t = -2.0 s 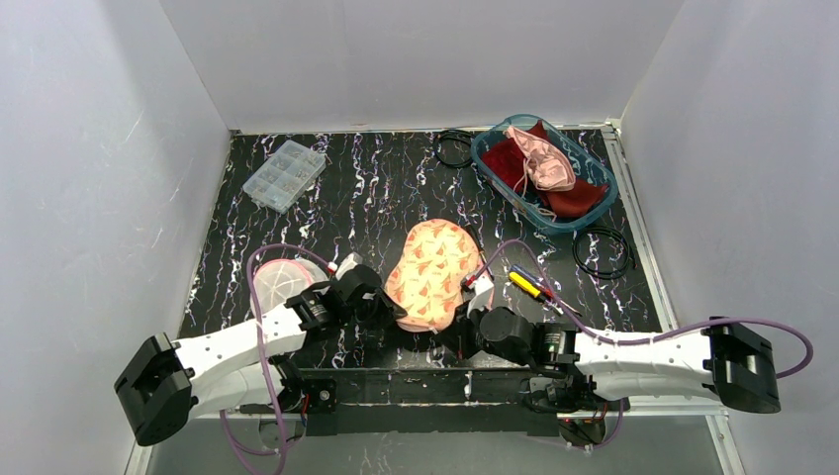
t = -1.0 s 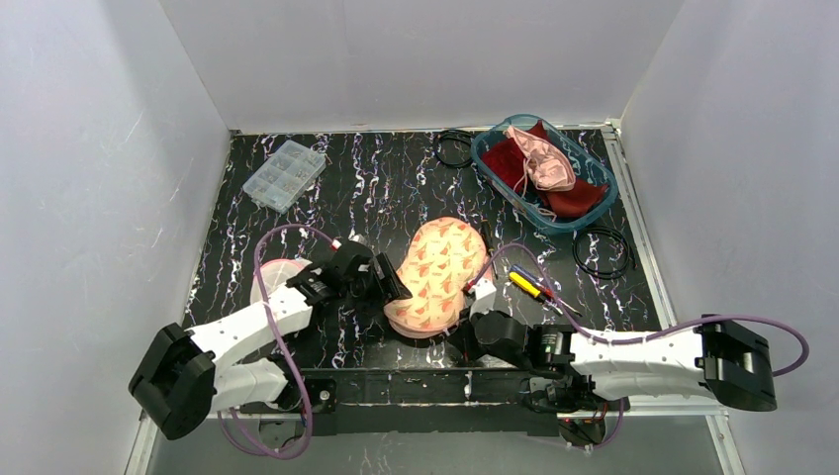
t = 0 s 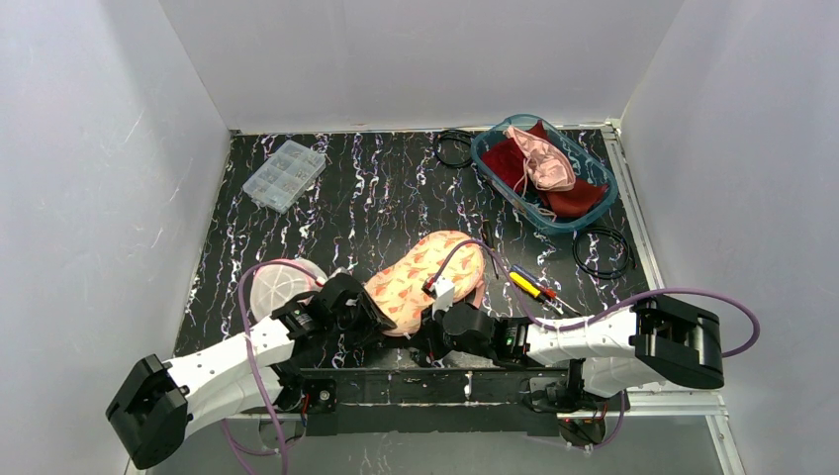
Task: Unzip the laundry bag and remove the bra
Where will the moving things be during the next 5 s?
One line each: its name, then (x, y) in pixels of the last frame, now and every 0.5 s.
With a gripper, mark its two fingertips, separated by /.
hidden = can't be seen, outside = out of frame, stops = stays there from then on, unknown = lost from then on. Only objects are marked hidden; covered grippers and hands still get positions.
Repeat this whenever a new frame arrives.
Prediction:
peach patterned laundry bag: (427, 281) (428, 283) (433, 284) (438, 286) (446, 292) (439, 296) (440, 300) (439, 303) (432, 301) (421, 296) (418, 295)
robot's left gripper: (385, 332)/(393, 324) (386, 321)/(388, 320) (388, 317)/(390, 316) (392, 311)/(393, 310) (375, 320)/(402, 303) (384, 343)/(410, 328) (390, 324)/(400, 317) (388, 316)/(390, 315) (378, 313)/(379, 311) (369, 307)/(371, 306) (364, 319)/(392, 300)
robot's right gripper: (409, 341)/(409, 341) (418, 337)/(418, 337) (439, 330)/(439, 330) (451, 327)/(451, 327) (442, 335)/(442, 335) (422, 340)/(422, 340) (421, 339)/(421, 339) (429, 337)/(429, 337) (441, 333)/(441, 333) (455, 334)/(455, 334) (448, 339)/(448, 339)

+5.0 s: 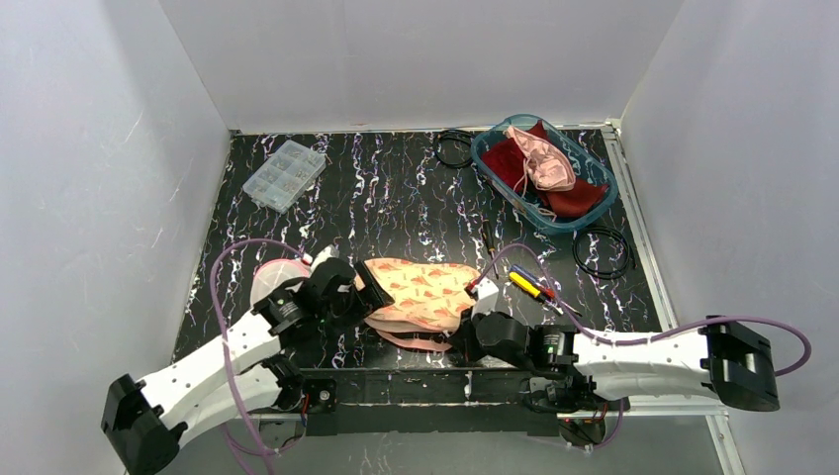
peach patterned laundry bag: (418, 295) (414, 291) (413, 293) (410, 291) (413, 290) (417, 283) (412, 279) (405, 276) (405, 275) (410, 273) (417, 273)
robot's left gripper: (363, 319)/(392, 300) (387, 335)/(417, 318) (399, 324)/(412, 314) (398, 317)/(399, 316) (390, 310)/(392, 309) (393, 296)/(404, 290) (378, 327)/(408, 314) (397, 332)/(424, 318) (403, 319)/(405, 319) (394, 310)/(395, 309) (392, 310)/(404, 305)
robot's right gripper: (449, 338)/(449, 338) (426, 341)/(426, 341) (426, 338)/(426, 338) (430, 337)/(430, 337) (450, 335)/(450, 335) (455, 339)/(455, 339) (436, 340)/(436, 340) (425, 339)/(425, 339) (426, 339)/(426, 339) (446, 335)/(446, 335) (455, 340)/(455, 340)

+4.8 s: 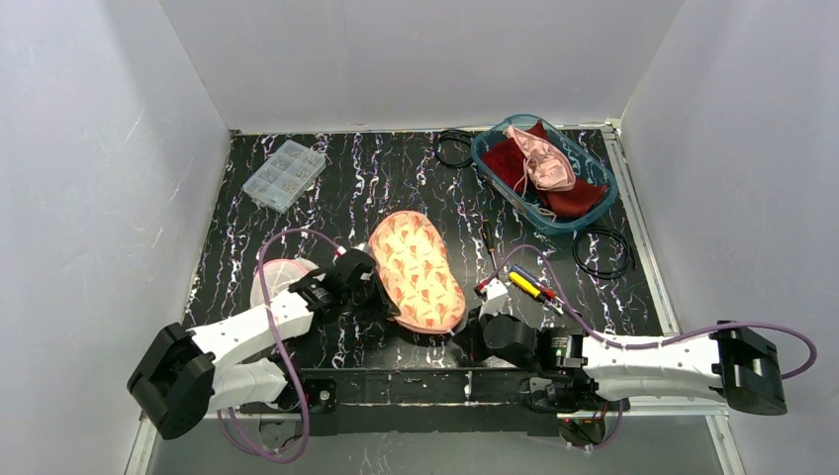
peach patterned laundry bag: (417, 273) (418, 273) (412, 270) (420, 275) (431, 281) (430, 280) (429, 280) (433, 282) (441, 286) (448, 290) (447, 292)
robot's left gripper: (396, 311)/(398, 310) (376, 317)/(406, 307) (386, 339)/(417, 327) (391, 331)/(404, 323) (391, 319)/(393, 318) (386, 317)/(387, 316) (376, 330)/(397, 313) (388, 348)/(416, 331) (391, 324)/(397, 319) stops
robot's right gripper: (454, 337)/(454, 337) (445, 339)/(445, 339) (424, 340)/(424, 340) (420, 342)/(420, 342) (425, 340)/(425, 340) (439, 339)/(439, 339) (443, 339)/(443, 339) (429, 343)/(429, 343) (427, 340)/(427, 340) (433, 342)/(433, 342) (438, 343)/(439, 343)

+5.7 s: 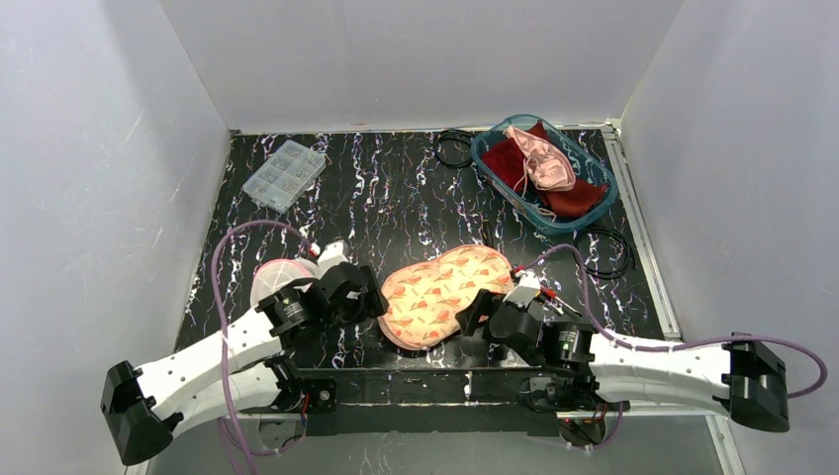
peach patterned laundry bag: (444, 295) (433, 295) (420, 295) (408, 281) (406, 281) (406, 281) (414, 281) (422, 282) (432, 282) (440, 283) (443, 285)
robot's left gripper: (355, 312)/(386, 302) (376, 294)/(400, 293) (381, 323)/(393, 322) (374, 317)/(401, 314) (326, 310)/(357, 302) (302, 320)/(333, 308) (301, 322)/(331, 309) (313, 316)/(346, 305) (330, 308)/(365, 302) (341, 299)/(378, 295) (354, 306)/(389, 304)
robot's right gripper: (459, 314)/(487, 318) (461, 295)/(489, 300) (431, 287)/(459, 281) (415, 268)/(445, 253) (390, 329)/(411, 302) (375, 328)/(385, 315) (383, 320)/(383, 320) (451, 301)/(451, 301) (492, 297)/(514, 299) (431, 294)/(459, 284) (450, 304)/(474, 302)

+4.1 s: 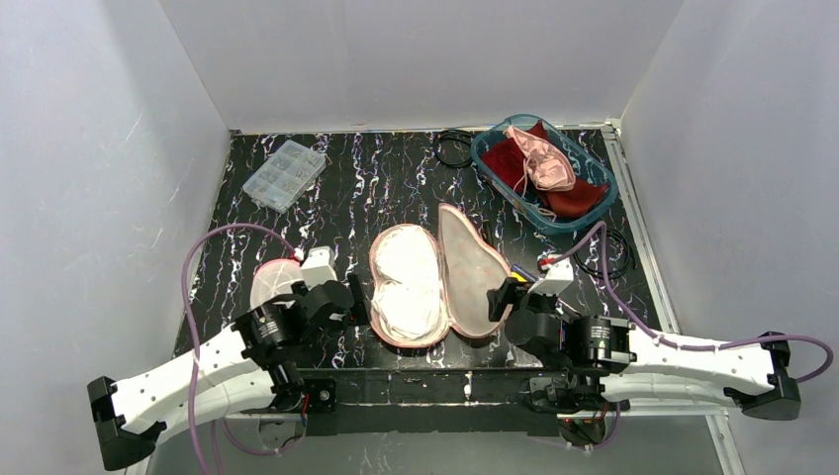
robot's left gripper: (333, 307)/(369, 302) (344, 299)/(380, 296) (361, 306)/(394, 304) (394, 290)/(401, 289) (391, 292)/(393, 292) (391, 293)/(393, 293) (392, 292)/(394, 292) (394, 293)/(395, 293) (396, 296)/(397, 296) (387, 293)/(389, 293) (384, 295)/(386, 294)
robot's right gripper: (489, 291)/(519, 292) (418, 305)/(444, 294) (448, 300)/(472, 298) (434, 282)/(456, 280) (425, 280)/(446, 282) (414, 280)/(434, 283) (409, 281)/(429, 285) (406, 282)/(421, 285) (408, 285)/(409, 285) (410, 276)/(410, 276) (426, 297)/(430, 297)

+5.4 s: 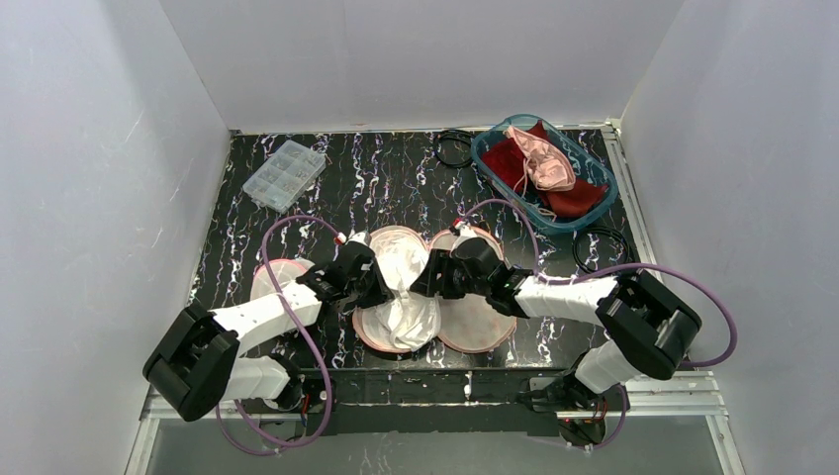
white bra: (408, 291) (409, 291) (408, 291) (412, 283) (421, 267) (458, 221) (488, 179) (510, 145) (521, 142) (520, 161) (526, 167)
robot's left gripper: (391, 296)/(393, 295) (393, 294)/(395, 294) (394, 294)/(396, 294) (392, 295)/(393, 294) (374, 289)/(376, 289) (364, 294)/(366, 293) (364, 293)/(366, 292) (369, 303)/(371, 302) (375, 315)/(377, 314) stops
robot's right gripper: (411, 286)/(429, 287) (408, 287)/(425, 290) (408, 276)/(419, 279) (414, 281)/(414, 281) (419, 256)/(419, 256) (458, 213)/(458, 213) (504, 146)/(504, 146) (531, 103)/(531, 103) (535, 123)/(535, 123) (535, 155)/(535, 155) (541, 162)/(547, 160)

